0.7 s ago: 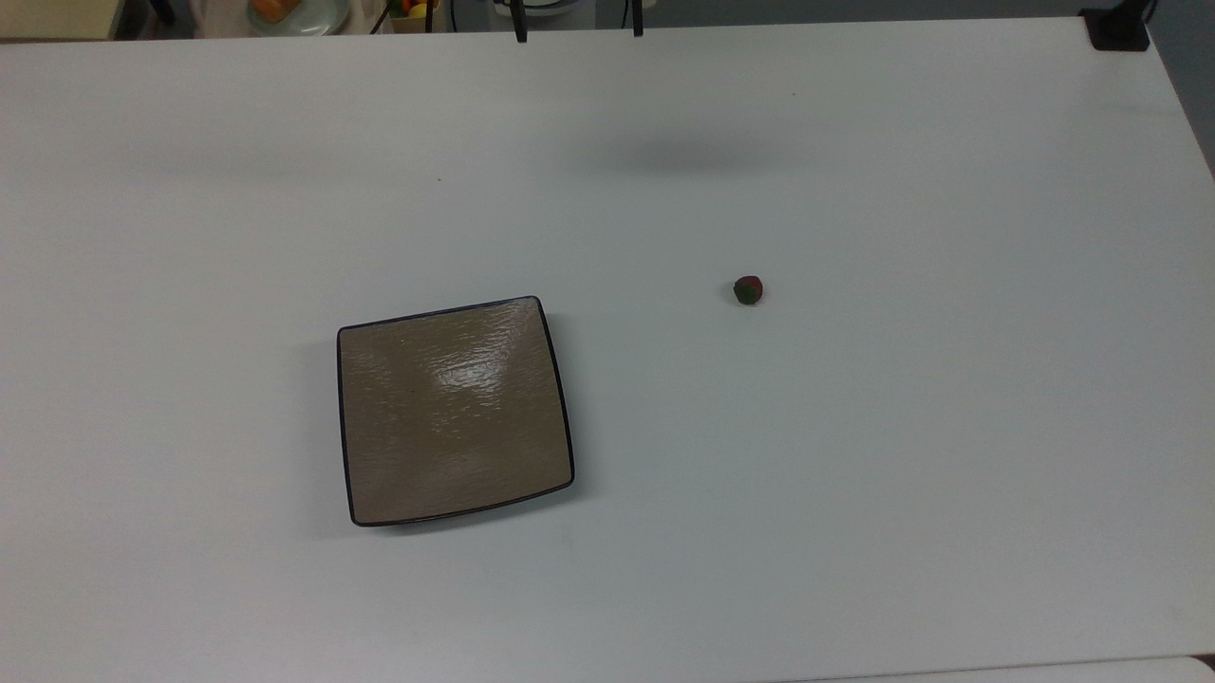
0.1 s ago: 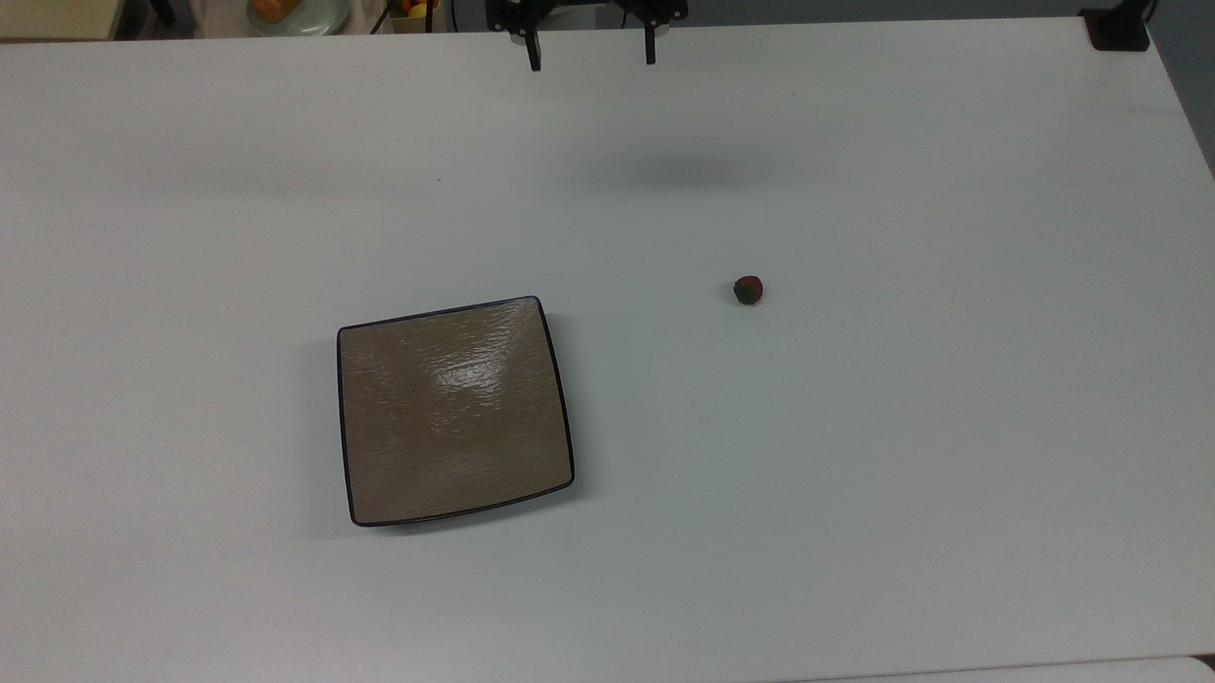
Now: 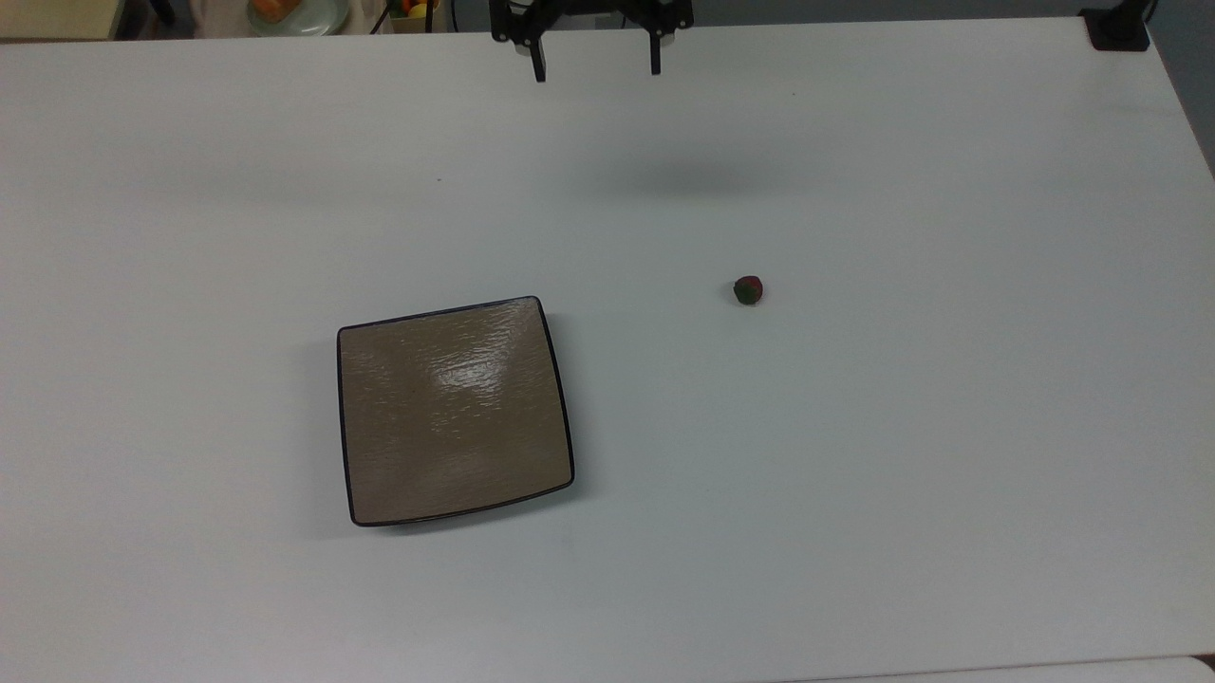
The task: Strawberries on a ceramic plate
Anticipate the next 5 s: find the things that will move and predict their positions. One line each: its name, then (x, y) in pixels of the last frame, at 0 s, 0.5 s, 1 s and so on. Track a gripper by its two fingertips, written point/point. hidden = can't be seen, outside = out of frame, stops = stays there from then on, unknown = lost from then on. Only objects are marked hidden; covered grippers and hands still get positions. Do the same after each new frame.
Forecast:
strawberry: (748, 290) (748, 290) (748, 290) (748, 290) (748, 290) (748, 290) (748, 290) (727, 270) (650, 225) (514, 198) (442, 279)
gripper: (546, 72)/(650, 67) (666, 92)/(772, 80) (731, 160)/(827, 154) (740, 242)/(827, 234) (725, 267)/(804, 253) (719, 290)/(791, 273) (738, 296)/(769, 287) (730, 290)/(756, 283) (646, 231)/(677, 225) (493, 201)/(525, 194) (408, 297)/(440, 290)

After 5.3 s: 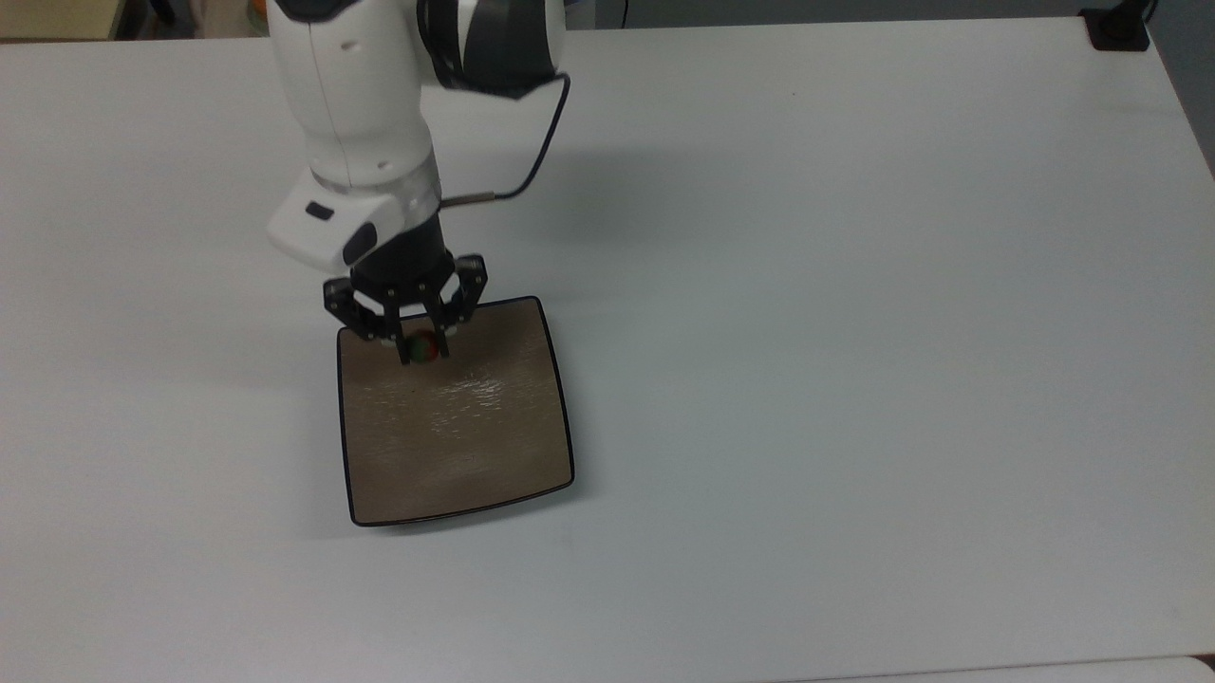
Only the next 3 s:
strawberry: (423, 347) (447, 401) (463, 414) stops
gripper: (407, 352)/(439, 346) (430, 408)/(465, 402) (411, 408)/(499, 392) (417, 246)/(513, 227) (447, 58)/(552, 49) (514, 4)/outside (519, 46)/(625, 31)

